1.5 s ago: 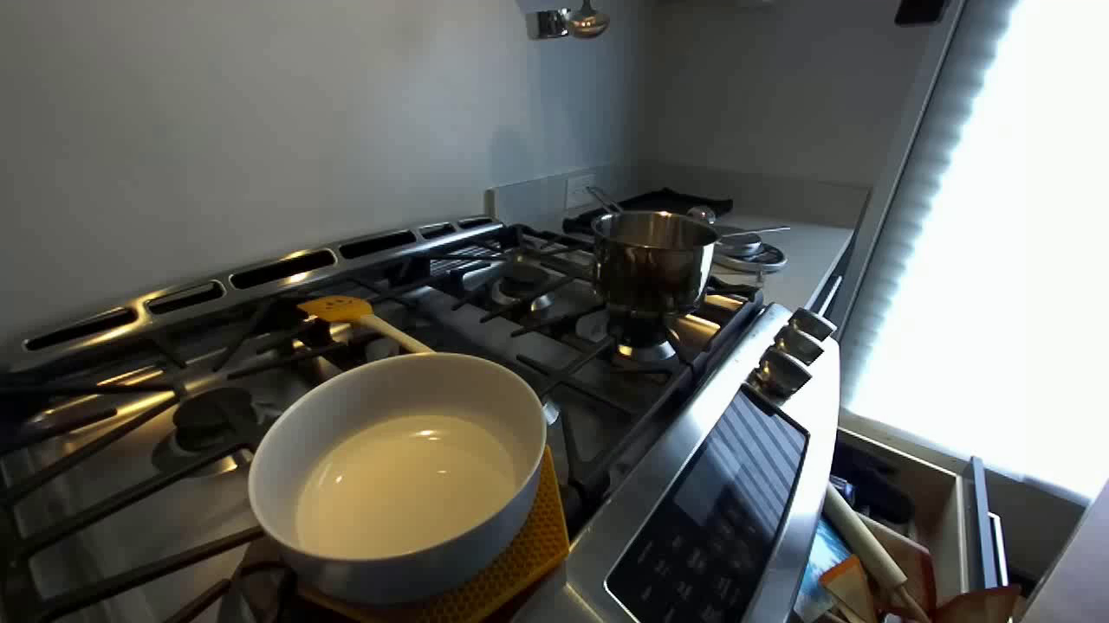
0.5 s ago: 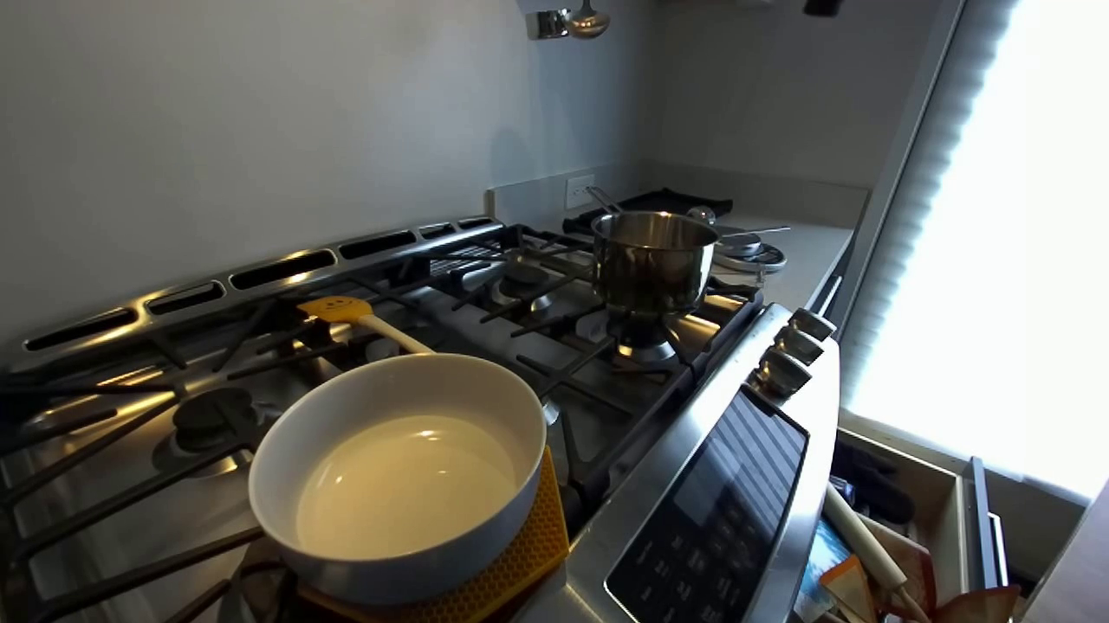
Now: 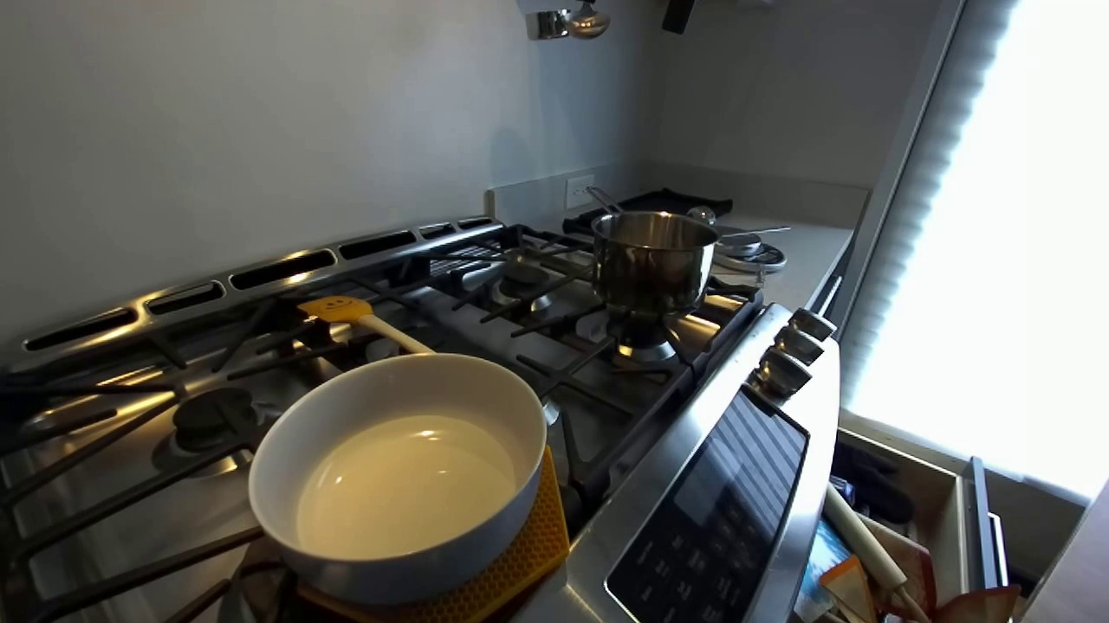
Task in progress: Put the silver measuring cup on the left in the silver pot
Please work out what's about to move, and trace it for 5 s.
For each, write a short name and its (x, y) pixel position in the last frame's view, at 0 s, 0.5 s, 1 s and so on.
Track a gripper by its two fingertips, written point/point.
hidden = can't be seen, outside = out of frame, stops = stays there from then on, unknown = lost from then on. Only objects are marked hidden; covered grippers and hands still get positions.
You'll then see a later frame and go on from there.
gripper: (669, 31)/(588, 6) (655, 28)/outside (445, 89)/(326, 45) (318, 155)/(218, 172) (262, 138)/(164, 157) (108, 190)/(5, 213) (16, 194)/outside outside (7, 361)/outside outside (28, 404)/outside

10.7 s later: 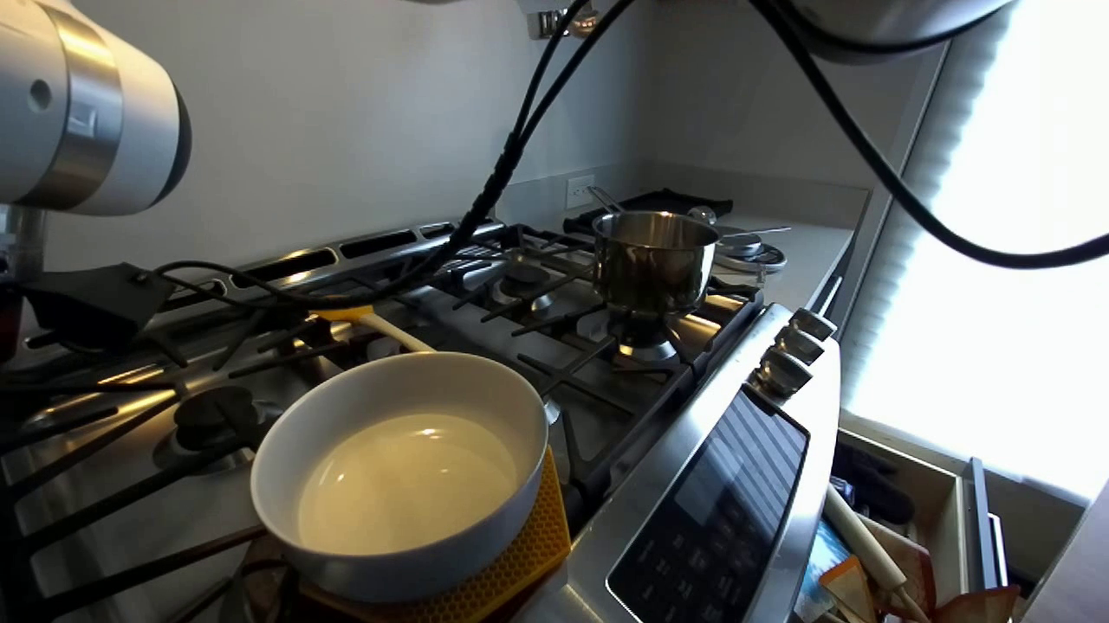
silver long-handled measuring cup: hidden hidden (21, 474) (21, 434) (21, 387) (53, 355) (105, 344) (109, 341) (195, 289) (268, 211) (375, 204)
gripper: outside outside (54, 464)/outside (97, 426)/(9, 501) (59, 370)/outside (83, 333)/outside (142, 321)/(54, 384) (147, 320)/(61, 382) (273, 283)/(227, 337) (374, 195)/(337, 232) (389, 205)/(353, 242)

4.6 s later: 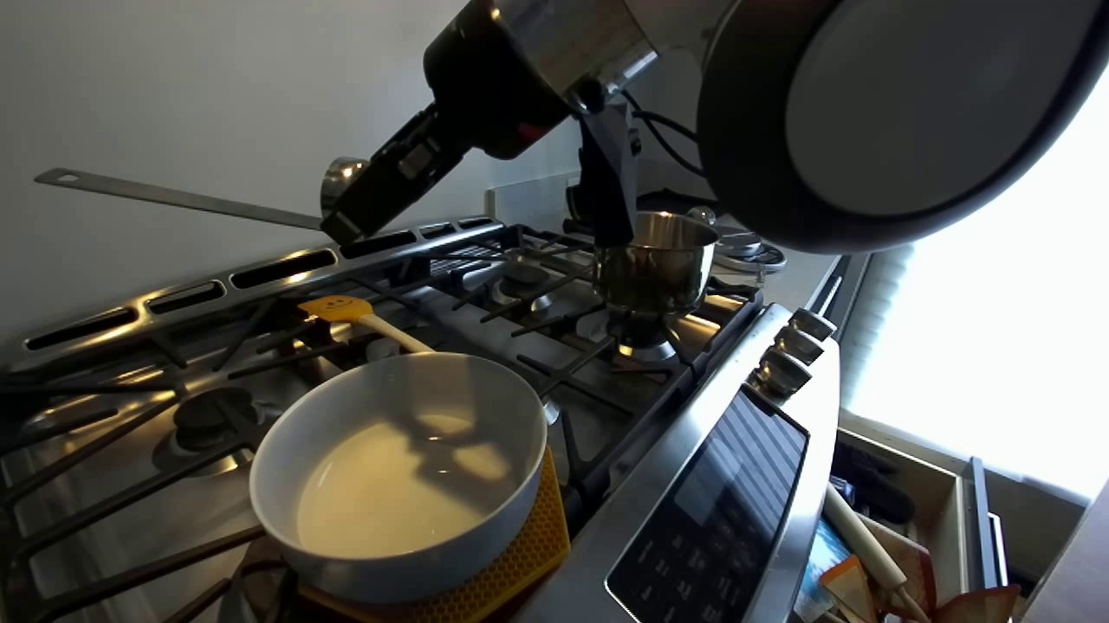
silver long-handled measuring cup: (282, 196) (398, 207) (507, 215) (580, 202) (653, 190) hidden hidden hidden hidden hidden hidden
gripper: (367, 198)/(330, 236) (418, 214)/(385, 249) (558, 211)/(523, 231) (589, 185)/(553, 199) (677, 182)/(636, 195) (720, 168)/(674, 180) (709, 156)/(663, 165) (677, 175)/(634, 179) (667, 212)/(626, 214) (659, 237)/(618, 240) (677, 242)/(615, 245)

